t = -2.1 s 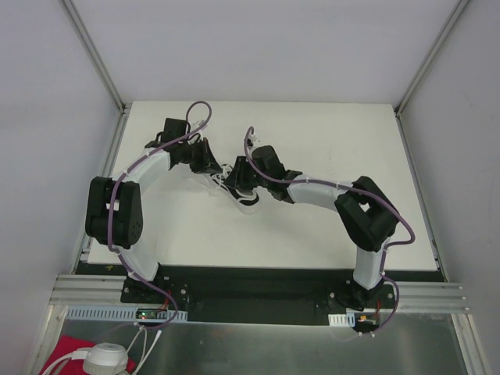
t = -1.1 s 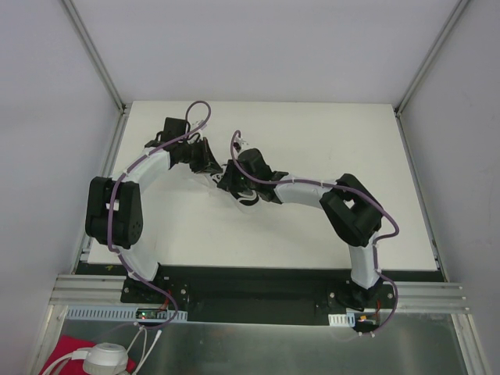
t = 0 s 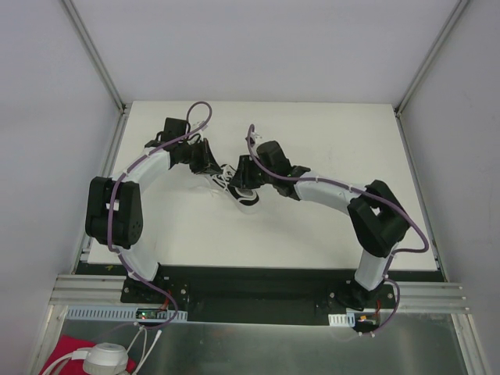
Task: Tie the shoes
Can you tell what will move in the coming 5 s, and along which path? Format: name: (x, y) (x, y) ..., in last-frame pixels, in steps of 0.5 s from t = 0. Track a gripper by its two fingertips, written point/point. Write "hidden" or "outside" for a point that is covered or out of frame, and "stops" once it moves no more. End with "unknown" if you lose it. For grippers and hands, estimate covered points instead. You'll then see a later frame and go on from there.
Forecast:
robot's right gripper: (230, 183)/(236, 183) (223, 158)/(229, 157) (219, 164)/(225, 164) (219, 166)/(224, 167) (219, 169)/(224, 170) (220, 173)/(226, 174) (225, 174)/(228, 175) (226, 175)/(229, 176) (226, 173)/(229, 174) (226, 171)/(231, 174) (229, 162)/(236, 164)

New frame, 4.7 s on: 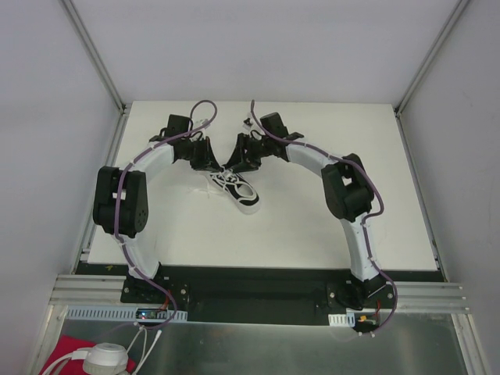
robot's right gripper: (226, 168)/(234, 171) (235, 165)/(242, 164) (236, 175)/(241, 168) (231, 177)/(236, 169) (227, 174)/(232, 166) (224, 172)/(230, 163) (225, 172)/(228, 168) (225, 169)/(225, 169) (229, 167)/(229, 167) (236, 167)/(236, 167) (232, 168)/(232, 168)

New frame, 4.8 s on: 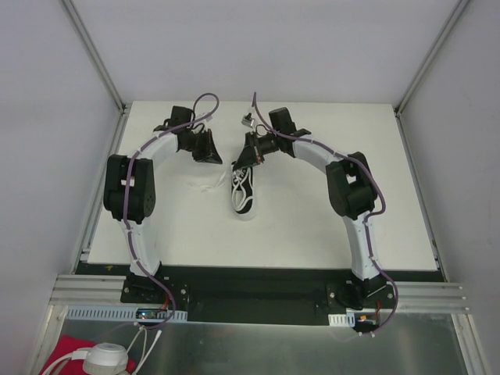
black sneaker with white laces: (243, 188) (238, 189) (233, 191) (233, 191) (233, 191) (233, 191) (236, 188) stops
robot's left gripper: (222, 161)/(223, 161) (214, 164)/(219, 163) (208, 168)/(218, 166) (232, 174)/(238, 174) (231, 169)/(238, 169) (235, 169)/(236, 170) (244, 155)/(244, 155) (232, 165)/(240, 164) (228, 171)/(237, 171) (234, 170)/(237, 169) (243, 163)/(243, 163)

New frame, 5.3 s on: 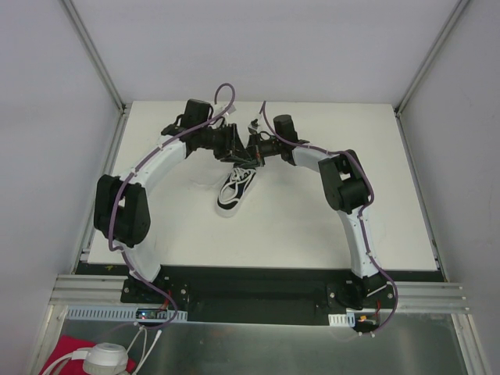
robot's left gripper: (247, 160)/(251, 158) (228, 172)/(239, 173) (231, 177)/(238, 177) (237, 175)/(237, 175) (250, 169)/(252, 168) (240, 166)/(246, 163) (223, 171)/(230, 167) (227, 166)/(232, 164) (235, 168)/(235, 168) stops
robot's right gripper: (234, 166)/(234, 166) (234, 166)/(234, 166) (234, 167)/(234, 167) (233, 167)/(233, 167) (233, 166)/(233, 166) (233, 167)/(233, 167) (234, 167)/(234, 167) (234, 167)/(234, 167) (235, 167)/(235, 167) (243, 163)/(247, 167) (246, 192)/(253, 193)

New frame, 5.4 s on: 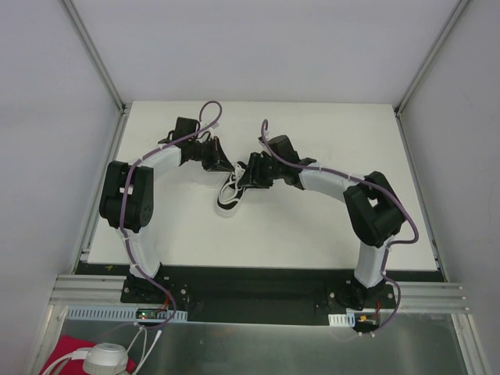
robot's right gripper: (238, 185)/(245, 186) (245, 186)/(245, 186) (265, 165)/(265, 165) (277, 156)/(277, 156) (280, 154)/(287, 153) (246, 185)/(251, 183) (243, 178)/(250, 175) (252, 180)/(252, 180) (252, 182)/(259, 179) (247, 174)/(251, 172) (260, 180)/(260, 180)

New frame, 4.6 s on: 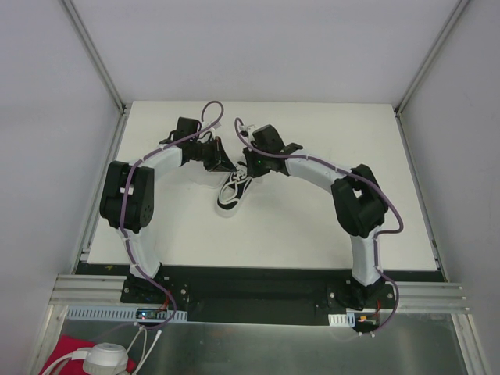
robot's left gripper: (237, 169)/(237, 168) (237, 169)/(237, 169) (228, 172)/(242, 166) (194, 175)/(214, 164) (187, 192)/(209, 180) (203, 195)/(225, 182) (212, 188)/(213, 188) (176, 157)/(177, 157) (175, 155)/(175, 155) (179, 158)/(180, 158) (176, 160)/(177, 160)
robot's right gripper: (248, 174)/(250, 173) (266, 180)/(266, 180) (289, 183)/(289, 183) (296, 179)/(296, 179) (293, 181)/(293, 181) (292, 182)/(292, 182) (292, 182)/(292, 182) (305, 167)/(305, 167) (313, 166)/(313, 166) (322, 194)/(322, 194) (323, 206)/(323, 206)

